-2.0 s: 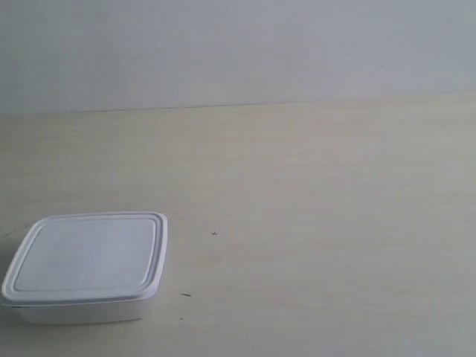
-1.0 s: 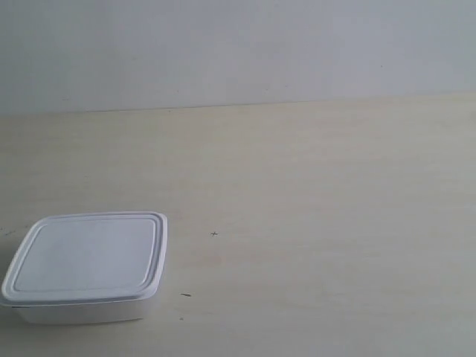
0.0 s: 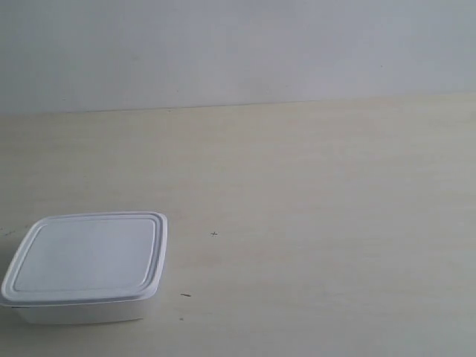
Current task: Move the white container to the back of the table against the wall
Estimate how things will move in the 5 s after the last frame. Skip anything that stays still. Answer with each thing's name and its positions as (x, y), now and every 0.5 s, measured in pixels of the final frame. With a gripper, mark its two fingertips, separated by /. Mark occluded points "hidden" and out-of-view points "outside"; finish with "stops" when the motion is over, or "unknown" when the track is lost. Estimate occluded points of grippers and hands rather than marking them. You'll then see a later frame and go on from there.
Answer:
white lidded container: (86, 267) (86, 267) (86, 267) (87, 267) (90, 267) (92, 267) (104, 264) (117, 249) (126, 227) (129, 215) (131, 211)
robot's left gripper: outside (68, 163)/(68, 163) (85, 202)/(86, 202) (24, 200)/(25, 200) outside (22, 260)/(23, 260) (38, 245)/(38, 245) (54, 238)/(55, 238) (45, 229)/(46, 229) (80, 271)/(80, 271) (83, 271)/(84, 271)
robot's right gripper: outside (307, 113)/(308, 113) (252, 221)/(253, 221) (253, 240)/(254, 239) (211, 289)/(212, 288) (158, 334)/(159, 332) (123, 330)/(124, 329) (115, 300)/(116, 299) (114, 264)/(115, 263) (123, 252)/(124, 251) (122, 251)/(123, 250)

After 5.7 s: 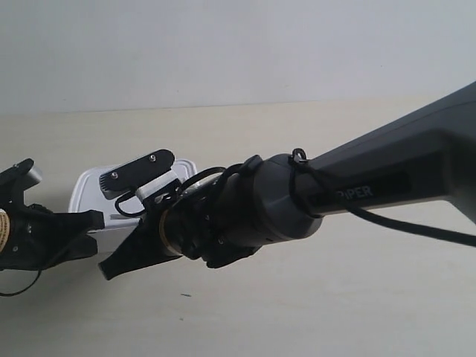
white lidded container: (134, 205) (136, 196) (141, 187) (144, 177) (147, 167) (152, 157) (158, 147) (162, 140) (164, 137) (163, 134) (163, 132)
robot's left gripper: (98, 248)/(99, 248) (98, 228)/(99, 227) (94, 217)/(94, 217) (101, 208)/(102, 208) (111, 198)/(112, 198) (113, 182)/(113, 182) (116, 178)/(117, 178) (140, 176)/(140, 176) (154, 182)/(155, 182) (153, 169)/(153, 168) (145, 161)/(146, 161)
robot's right gripper: (146, 235)/(147, 235) (148, 221)/(149, 221) (169, 209)/(170, 209) (162, 208)/(164, 207) (167, 199)/(168, 198) (185, 182)/(186, 181) (178, 166)/(179, 166) (187, 159)/(188, 159) (197, 162)/(198, 161) (189, 160)/(190, 159) (180, 153)/(181, 152)

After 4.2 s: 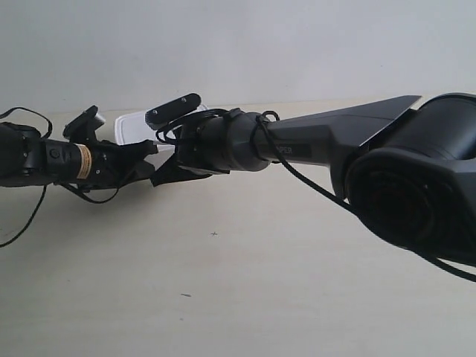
white lidded container: (164, 135) (163, 133) (163, 131) (164, 128) (166, 125) stops
robot's left gripper: (156, 173)/(157, 173) (147, 167)/(148, 166) (145, 160)/(145, 159) (144, 157)/(144, 157) (144, 157)/(145, 156) (146, 148)/(146, 148) (151, 151)/(151, 151) (156, 154)/(156, 154) (157, 154)/(157, 154) (182, 152)/(182, 152) (177, 144)/(177, 144)
robot's right gripper: (197, 162)/(198, 161) (185, 155)/(186, 155) (178, 154)/(179, 154) (173, 146)/(173, 146) (174, 144)/(175, 144) (178, 144)/(179, 144) (182, 153)/(183, 153) (178, 162)/(179, 161) (148, 156)/(149, 155) (125, 185)/(126, 184) (141, 306)/(143, 304)

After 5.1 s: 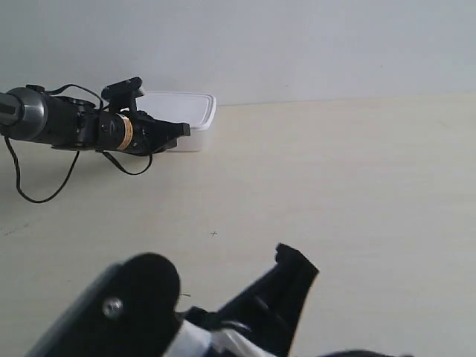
white lidded container: (167, 122) (168, 118) (170, 116) (170, 113) stops
robot's left gripper: (177, 143)/(178, 143) (182, 145)/(182, 145) (182, 134)/(182, 134) (180, 132)/(180, 132) (182, 129)/(182, 129) (185, 133)/(185, 133) (179, 138)/(179, 138) (168, 133)/(168, 133) (149, 123)/(150, 123) (85, 42)/(86, 42) outside
robot's right gripper: (162, 322)/(163, 320) outside outside outside (345, 324)/(347, 322) (359, 337)/(361, 335) (360, 339)/(362, 337) (360, 339)/(362, 337) (360, 340)/(361, 338) (373, 321)/(375, 319) (445, 254)/(446, 253)

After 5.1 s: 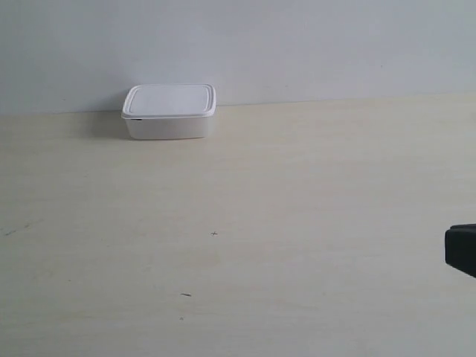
robot's left gripper: outside (8, 276)/(8, 276) outside outside outside outside outside outside outside outside outside
robot's right gripper: (452, 248)/(453, 247) (468, 279)/(467, 276) outside outside outside outside outside/(458, 354) outside outside stops

